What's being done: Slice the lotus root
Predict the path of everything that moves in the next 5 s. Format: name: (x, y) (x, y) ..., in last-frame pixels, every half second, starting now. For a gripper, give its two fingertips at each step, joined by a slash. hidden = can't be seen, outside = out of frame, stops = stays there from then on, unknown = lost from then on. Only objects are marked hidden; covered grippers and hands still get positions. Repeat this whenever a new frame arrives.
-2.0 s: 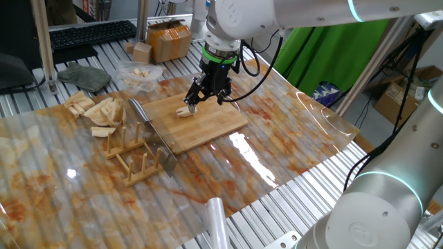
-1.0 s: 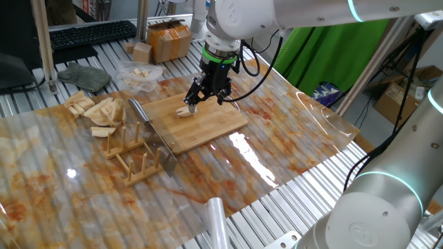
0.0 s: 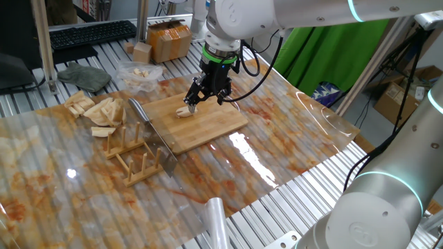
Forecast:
gripper: (191, 111)/(218, 104) (191, 111)/(218, 105) (196, 112)/(210, 111) (196, 115)/(197, 115) (192, 119)/(192, 119) (187, 122)/(187, 122) (175, 125)/(175, 125) (168, 126)/(168, 126) (167, 128)/(167, 128) stops

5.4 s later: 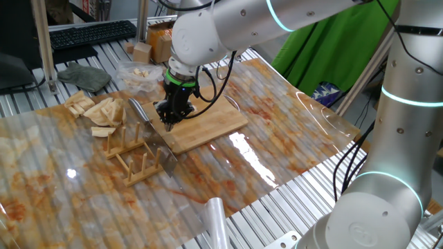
gripper: (167, 130)/(167, 130) (167, 130)/(167, 130) (167, 130)/(167, 130) (167, 130)/(167, 130) (163, 130)/(169, 130) (160, 127)/(172, 126) (159, 128)/(167, 127) (155, 128)/(161, 128) (149, 131)/(157, 131) (147, 138)/(159, 137) (145, 141)/(157, 140)

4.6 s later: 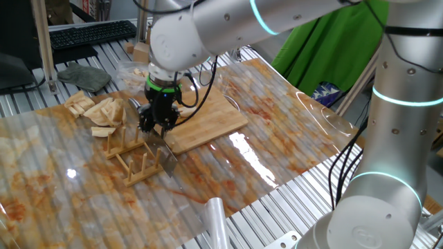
steel cleaver: (154, 140) (154, 140) (154, 140) (153, 141) (153, 142) (152, 142) (152, 142) (151, 137) (152, 130) (158, 122) (165, 114)
gripper: (147, 138)/(159, 137) (145, 141)/(157, 140) (144, 144)/(156, 142) (144, 145)/(156, 144) (146, 145)/(154, 144) (149, 145)/(149, 145) (149, 144)/(149, 144) (148, 140)/(148, 140) (150, 133)/(150, 133) (157, 124)/(157, 124) (163, 117)/(163, 117)

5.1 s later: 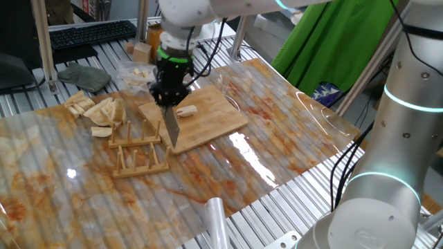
steel cleaver: (166, 113) (174, 107) (182, 101) (186, 101) (192, 99) (200, 94) (199, 94) (193, 99) (188, 103) stops
gripper: (163, 115)/(164, 115) (169, 110)/(170, 110) (178, 104)/(178, 104) (182, 104)/(183, 104) (187, 104)/(187, 104) (195, 96)/(195, 96) (196, 96)/(197, 96) (189, 102)/(189, 102) (184, 106)/(185, 106) (181, 108)/(181, 108) (181, 108)/(182, 108)

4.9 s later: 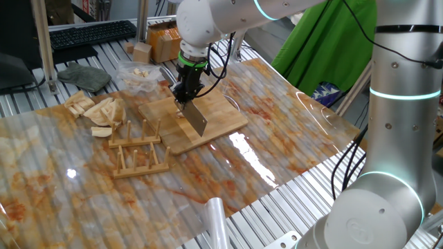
steel cleaver: (186, 106) (186, 106) (186, 106) (186, 107) (185, 107) (185, 108) (185, 109) (184, 110) (183, 110) (183, 111) (183, 115)
gripper: (181, 108)/(182, 108) (181, 108)/(182, 108) (182, 107)/(182, 107) (181, 111)/(181, 111) (181, 113)/(181, 113) (181, 112)/(181, 112) (181, 113)/(181, 113) (181, 113)/(181, 113) (181, 114)/(181, 114) (179, 114)/(180, 114) (178, 117)/(178, 117)

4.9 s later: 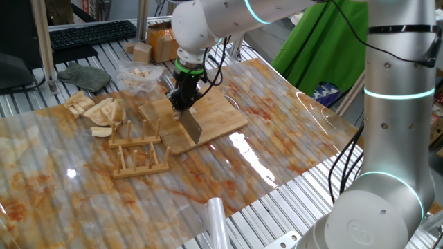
steel cleaver: (183, 114) (182, 116) (181, 115) (183, 109) (185, 105) (186, 104) (186, 104) (186, 104) (185, 107) stops
gripper: (179, 116)/(179, 116) (178, 118)/(178, 118) (179, 116)/(179, 116) (179, 112)/(180, 112) (182, 109)/(182, 109) (182, 108)/(182, 108) (183, 108)/(183, 108) (183, 108)/(183, 108) (182, 111)/(182, 111) stops

